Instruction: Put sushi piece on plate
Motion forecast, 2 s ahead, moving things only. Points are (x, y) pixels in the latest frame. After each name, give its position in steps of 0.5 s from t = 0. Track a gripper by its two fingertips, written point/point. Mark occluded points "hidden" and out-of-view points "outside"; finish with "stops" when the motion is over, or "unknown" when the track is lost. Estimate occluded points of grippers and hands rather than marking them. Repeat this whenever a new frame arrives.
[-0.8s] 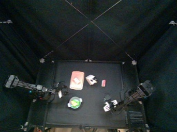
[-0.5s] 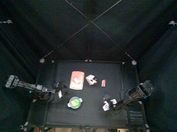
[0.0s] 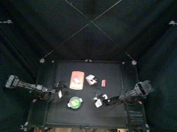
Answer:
robot's right gripper: (94, 101)/(97, 99) (83, 93)/(85, 90) (78, 87)/(80, 85) (78, 86)/(81, 84) (76, 86)/(80, 83)

